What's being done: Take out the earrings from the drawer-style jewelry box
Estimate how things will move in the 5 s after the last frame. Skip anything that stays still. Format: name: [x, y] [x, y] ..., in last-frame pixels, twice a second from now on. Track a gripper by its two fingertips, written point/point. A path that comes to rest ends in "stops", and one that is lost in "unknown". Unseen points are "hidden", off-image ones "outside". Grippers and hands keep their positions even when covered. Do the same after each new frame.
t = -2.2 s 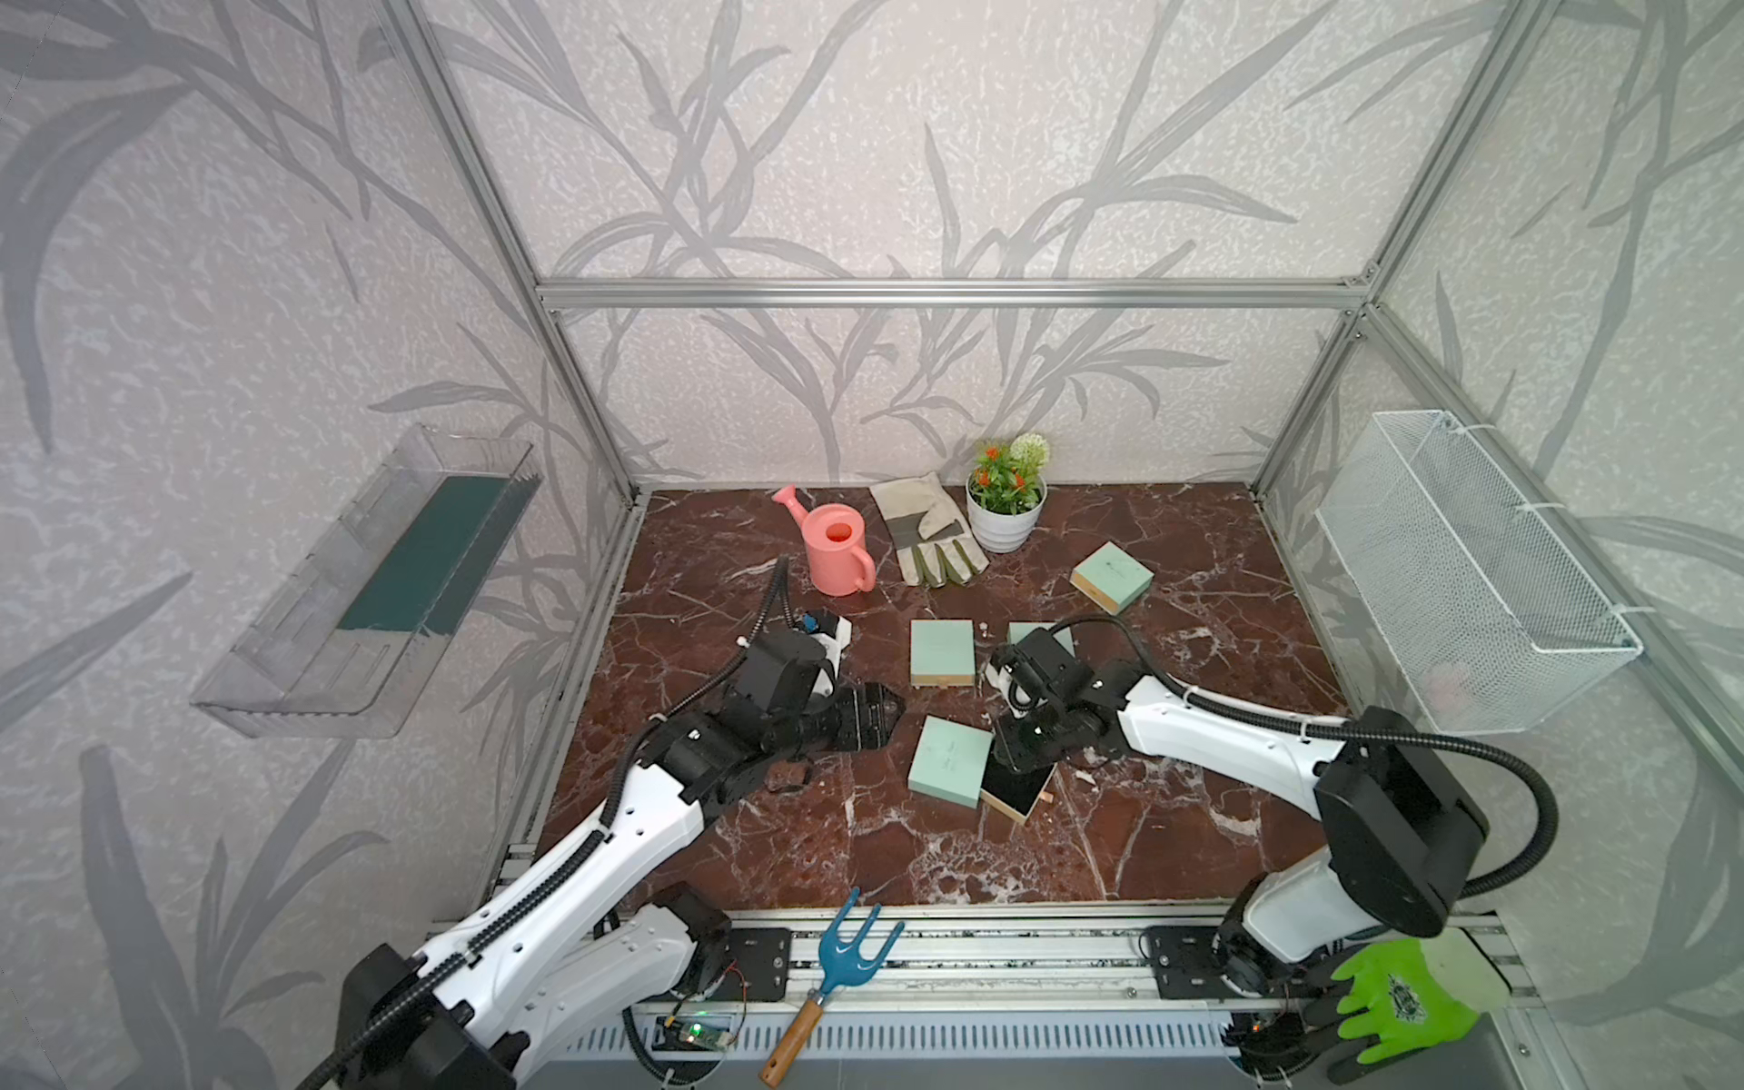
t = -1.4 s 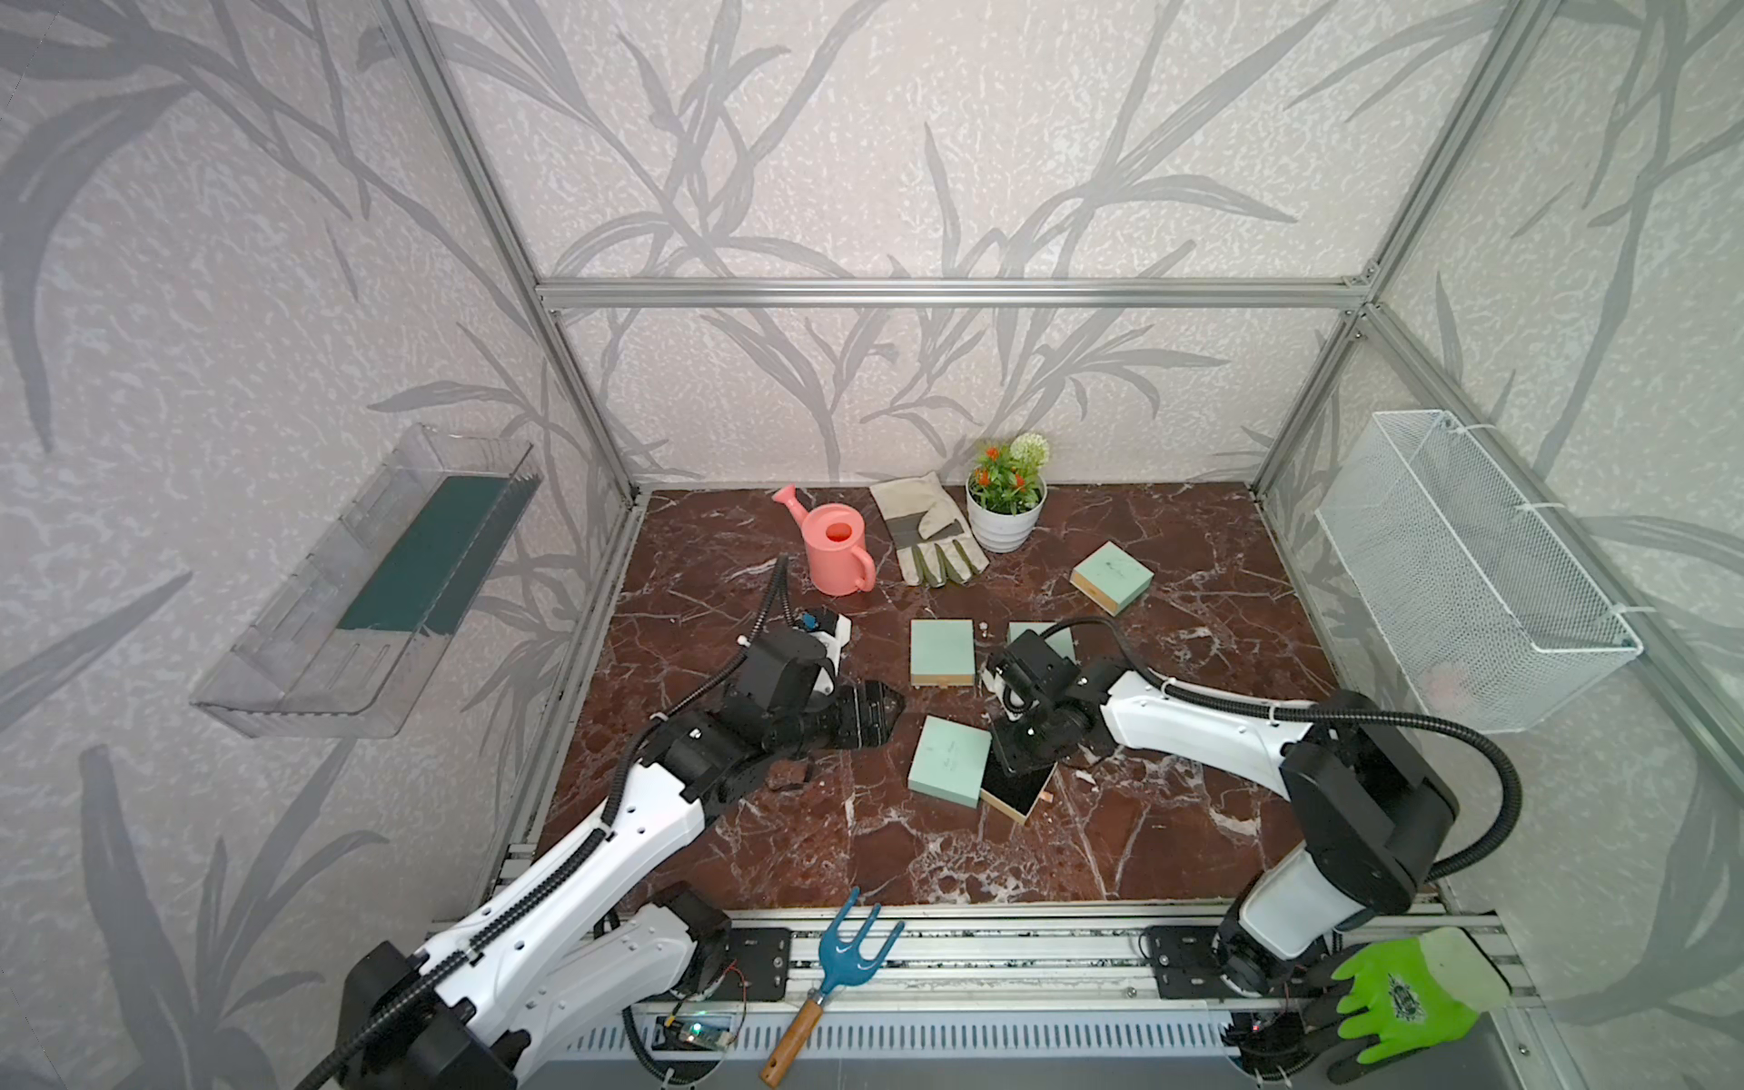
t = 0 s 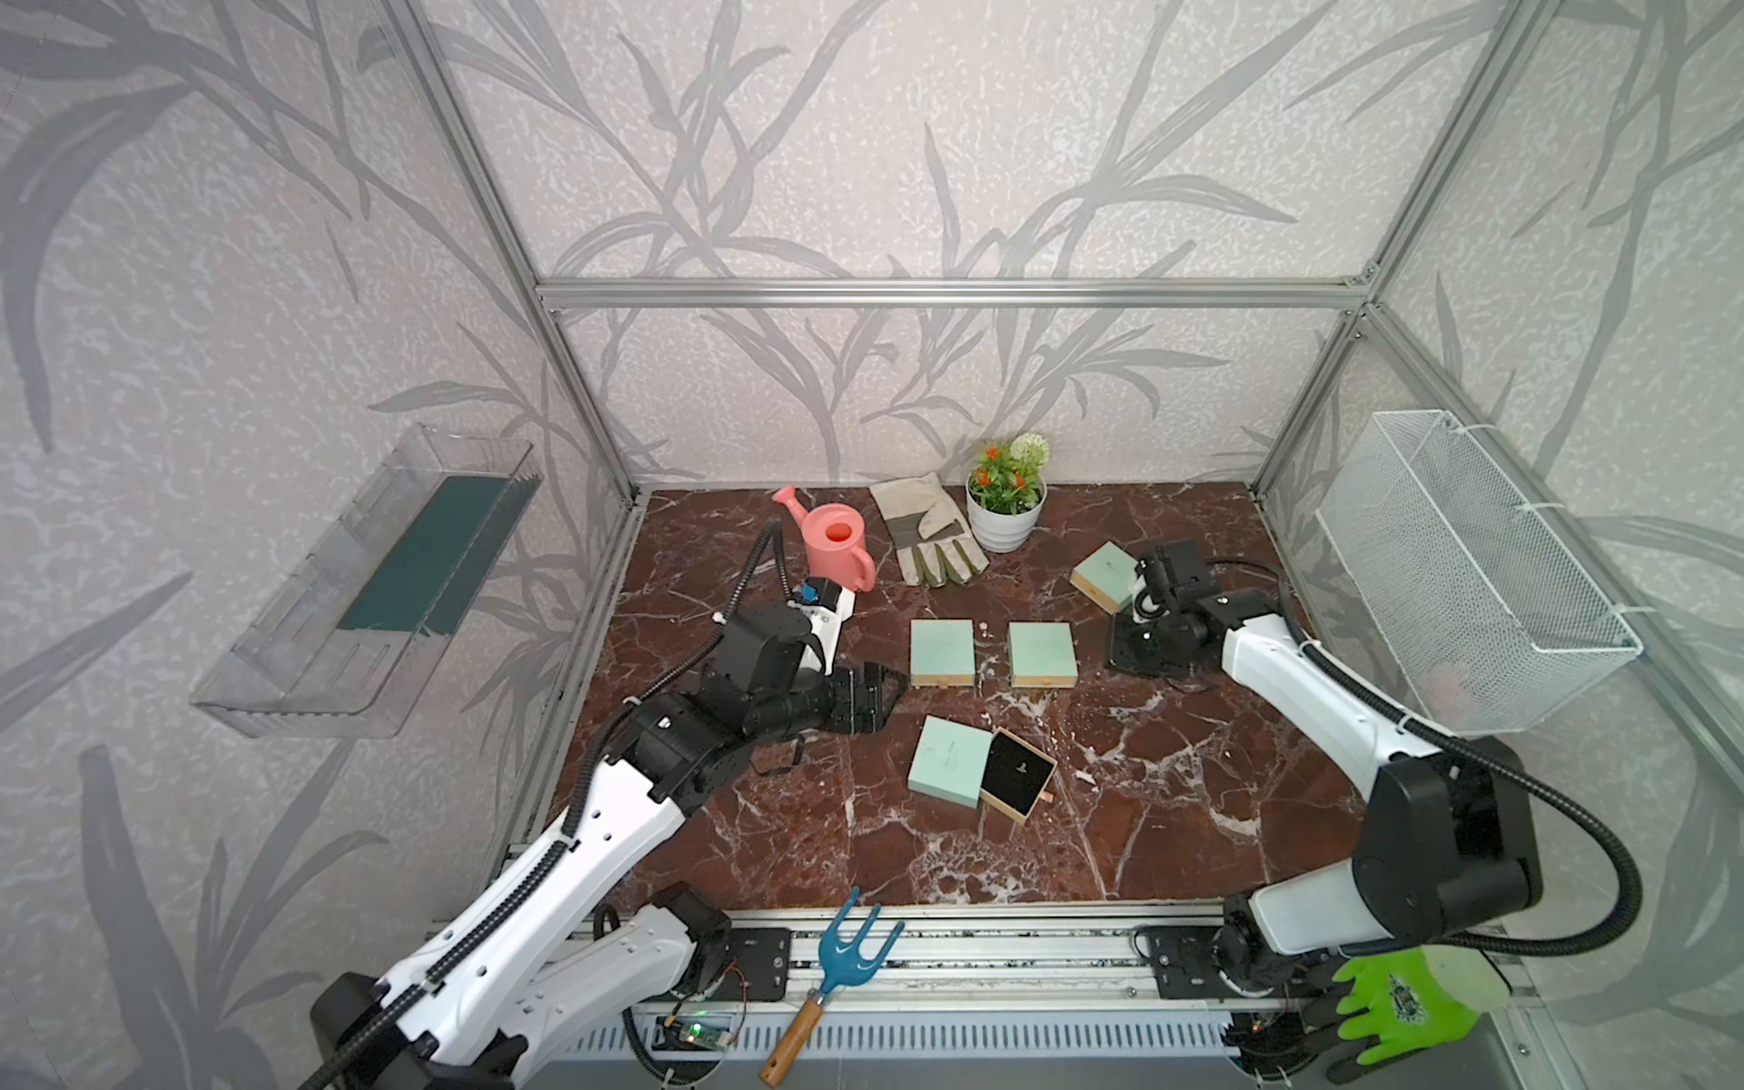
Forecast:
robot's left gripper: [853, 674]/[906, 681] [846, 688]/[898, 699] [844, 689]/[896, 699] [842, 688]/[894, 696] [840, 689]/[892, 697] [841, 689]/[892, 696] [841, 689]/[892, 696] [844, 693]/[904, 703] [864, 716]/[916, 731] stops
robot's right gripper: [1110, 658]/[1111, 658] [1161, 642]/[1162, 642] [1175, 639]/[1176, 639] [1163, 637]/[1164, 638] [1158, 636]/[1159, 636] [1155, 633]/[1162, 636] [1150, 622]/[1172, 630] [1088, 614]/[1134, 615] [1018, 750]/[1049, 735] [1011, 780]/[1025, 774] [1018, 777]/[1028, 773]

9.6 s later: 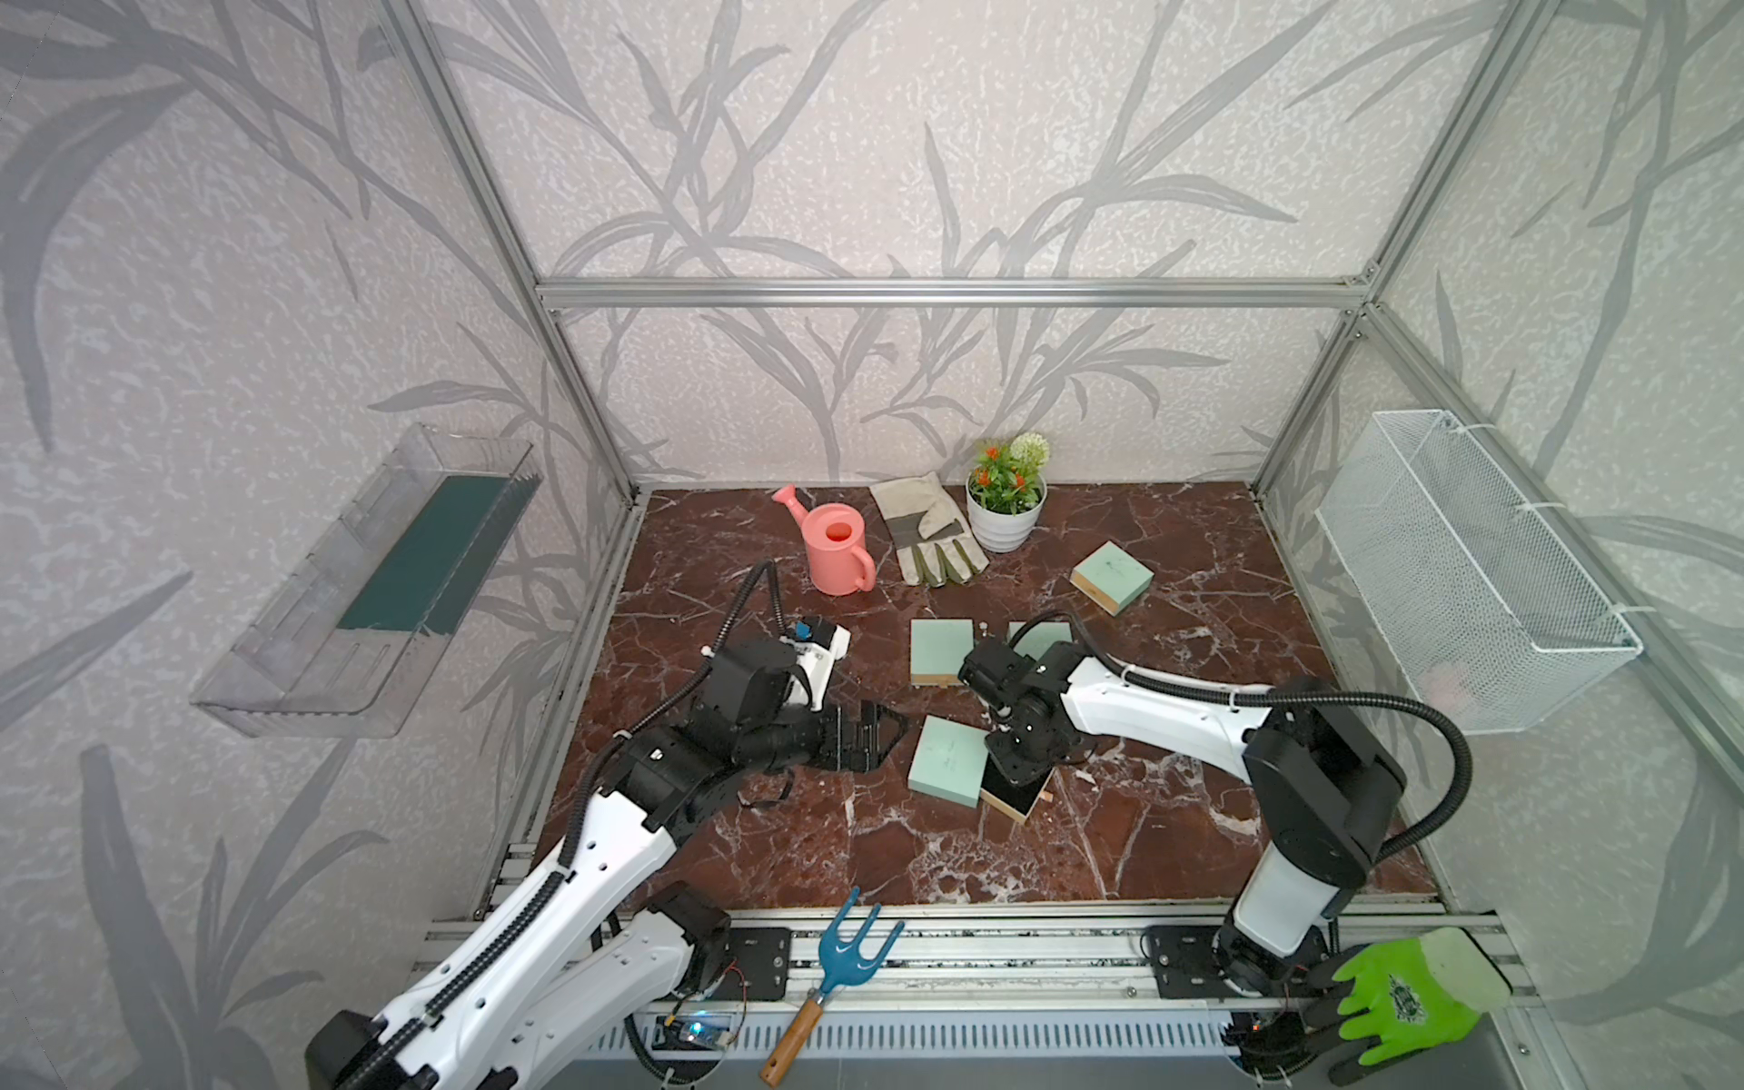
robot's right gripper: [1018, 768]/[1028, 762] [1021, 767]/[1024, 765] [1023, 765]/[1025, 765] [1016, 744]/[1017, 743] [1065, 685]/[1067, 684] [1160, 646]/[1162, 646] [1164, 658]/[1165, 658] [1162, 660]/[1163, 660] [1160, 656]/[1161, 656] [1156, 656]/[1163, 658] [1154, 635]/[1174, 643]

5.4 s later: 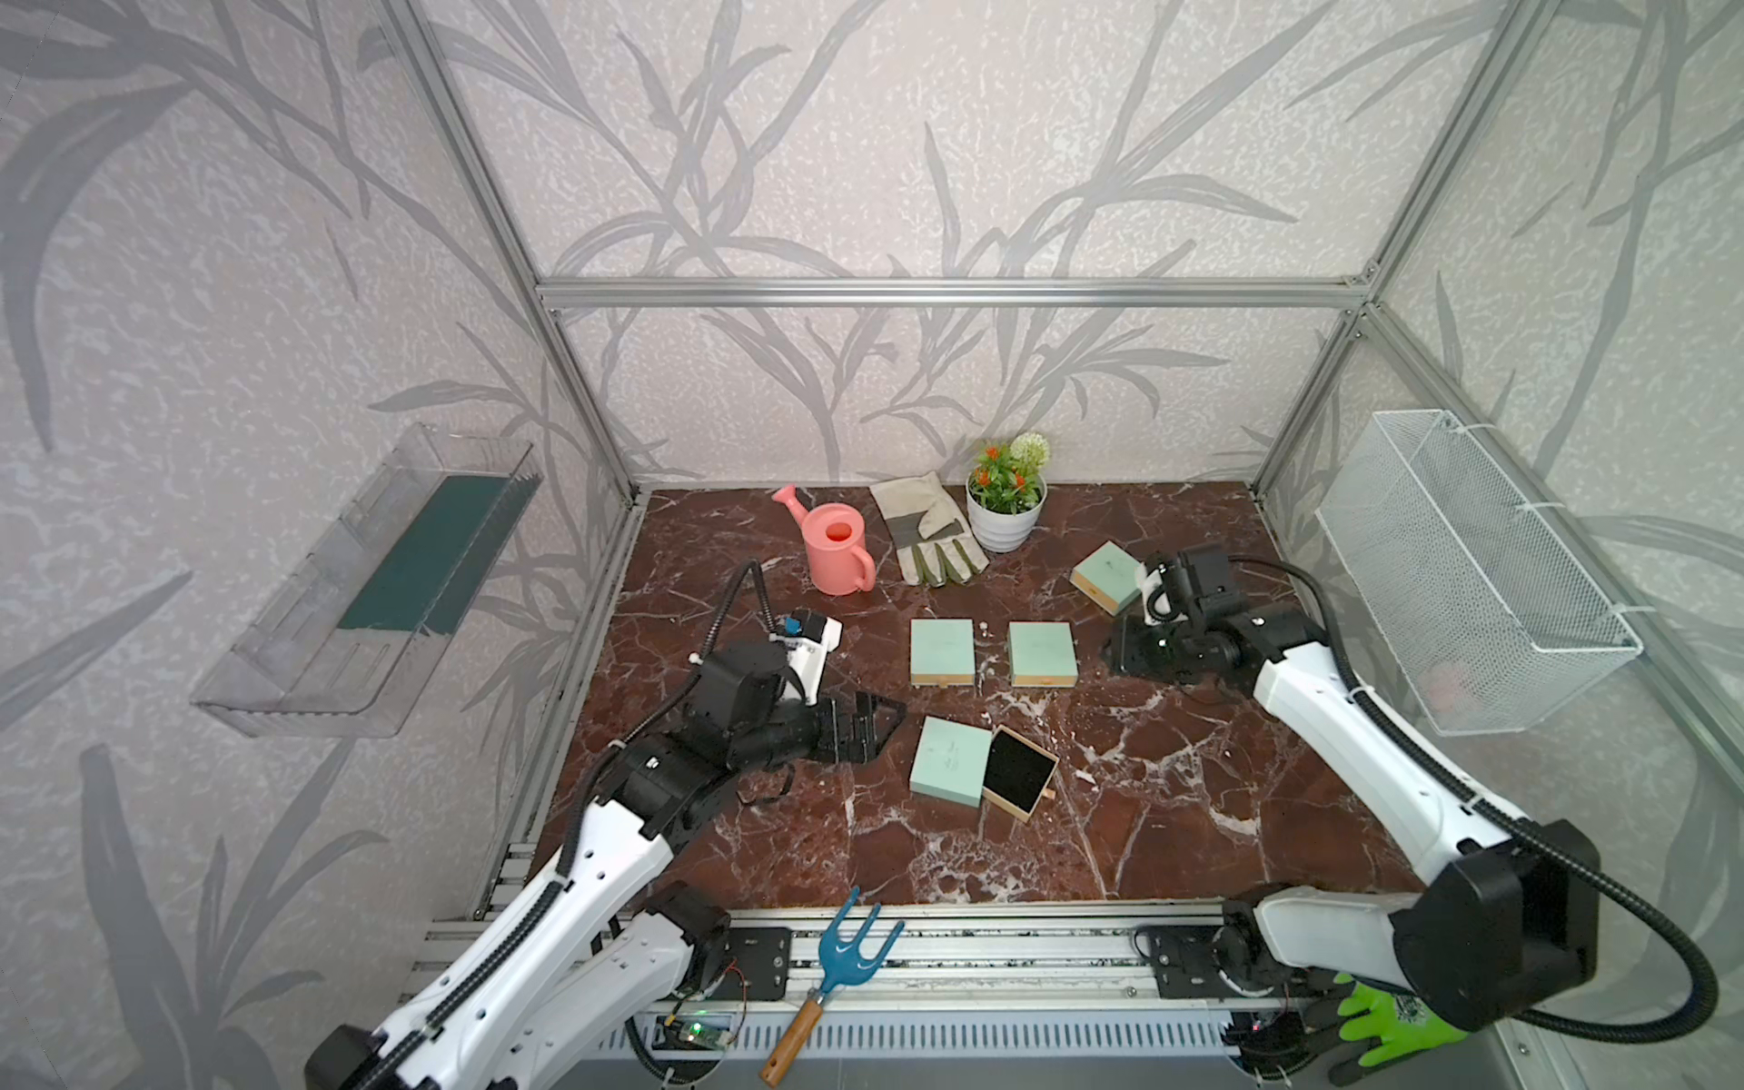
robot's left gripper: [847, 703]/[904, 710] [877, 727]/[930, 709] [892, 723]/[942, 704] [897, 730]/[945, 713] [918, 734]/[963, 719] stops
robot's right gripper: [1100, 652]/[1131, 659] [1073, 789]/[1097, 792] [1042, 793]/[1072, 802] [1028, 792]/[1051, 800] [1039, 791]/[1053, 796] stops

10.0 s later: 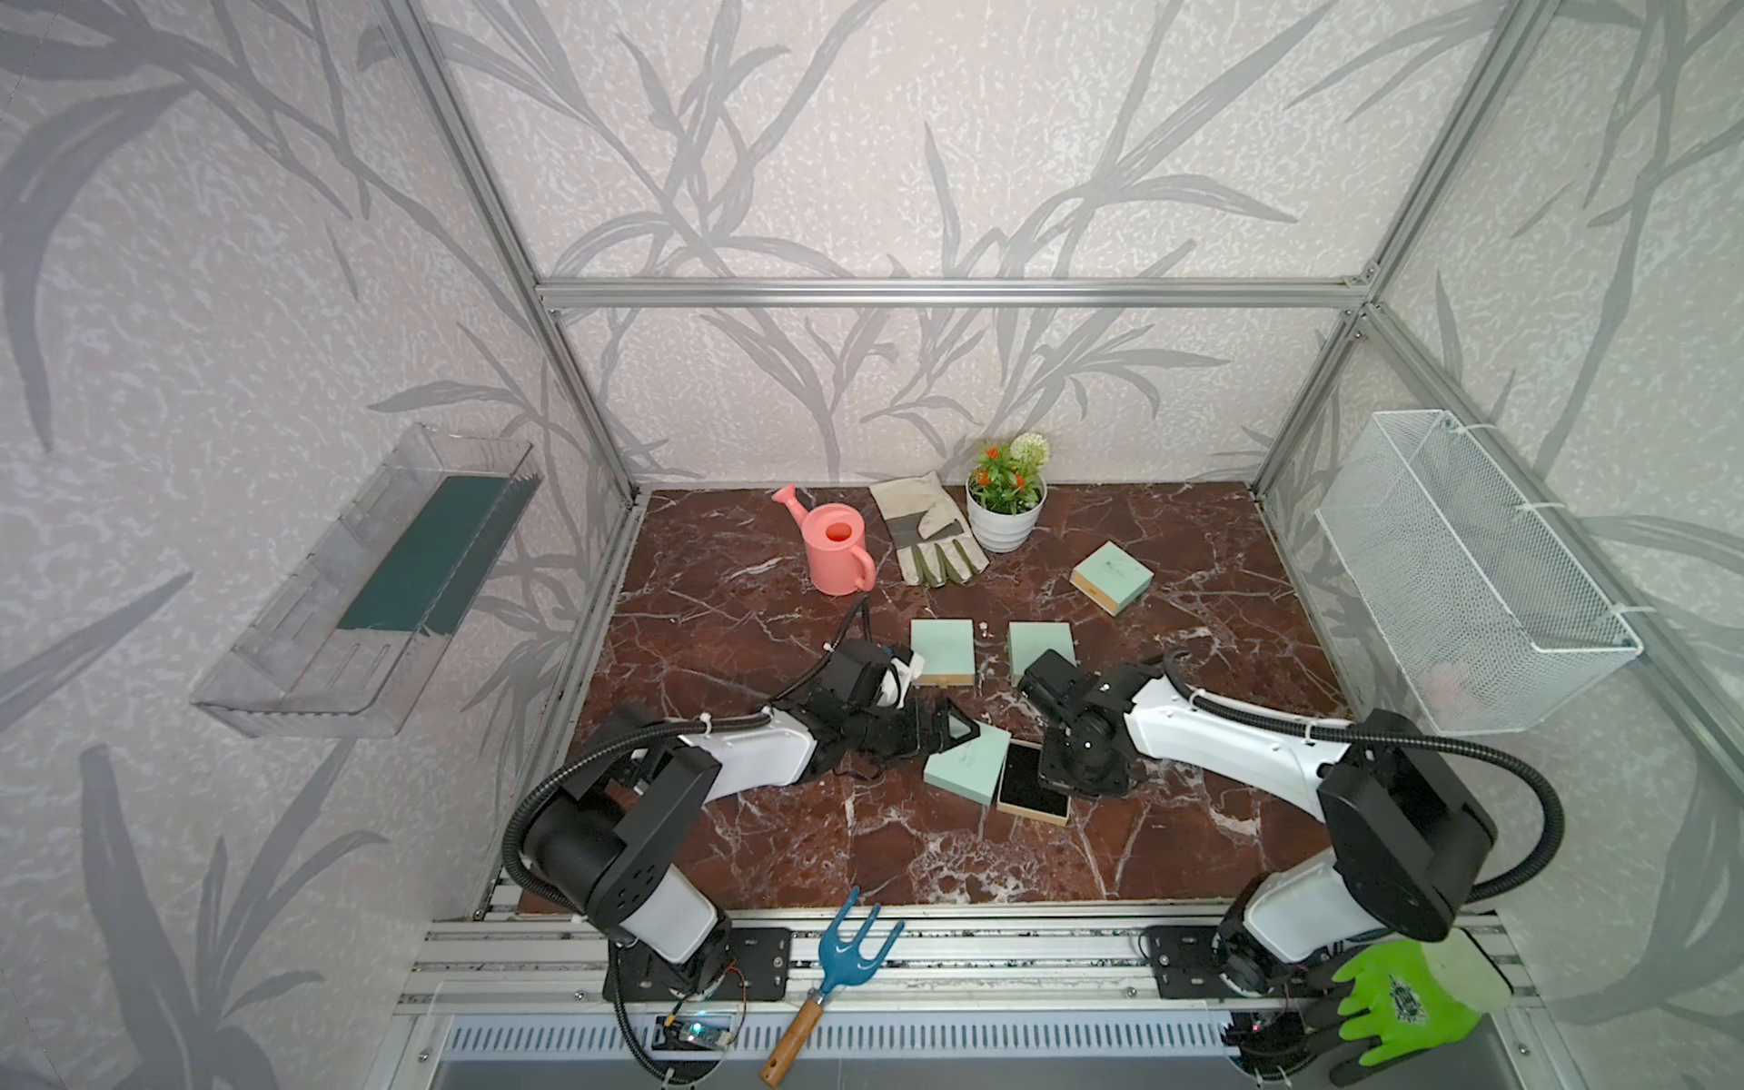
mint green jewelry box sleeve: [965, 760] [966, 759] [967, 758] [969, 756] [972, 755] [977, 755] [981, 755] [992, 753] [995, 749] [1009, 749] [1026, 748]
tan drawer with black lining: [1036, 782] [1034, 778] [1030, 773] [1017, 768] [1004, 762] [999, 760] [995, 758] [997, 755] [997, 752] [1011, 751] [1027, 750]
robot's left gripper: [932, 748]/[978, 733] [933, 749]/[978, 733] [935, 751]/[980, 735] [935, 752]/[980, 736] [937, 754]/[982, 739] [931, 741]/[976, 725] [948, 744]/[993, 729] [961, 743]/[1008, 729] [939, 718]/[984, 702] [927, 781]/[972, 766] [963, 771]/[999, 758]
robot's right gripper: [1069, 788]/[1070, 789] [1068, 786]/[1069, 787] [1062, 784]/[1064, 785] [1053, 775]/[1055, 775] [1025, 762]/[1032, 765] [1047, 764]/[1058, 767] [1032, 772]/[1033, 773] [1023, 767]/[1025, 768] [1049, 751]/[1076, 760] [973, 702]/[1020, 701] [982, 727]/[1022, 730]

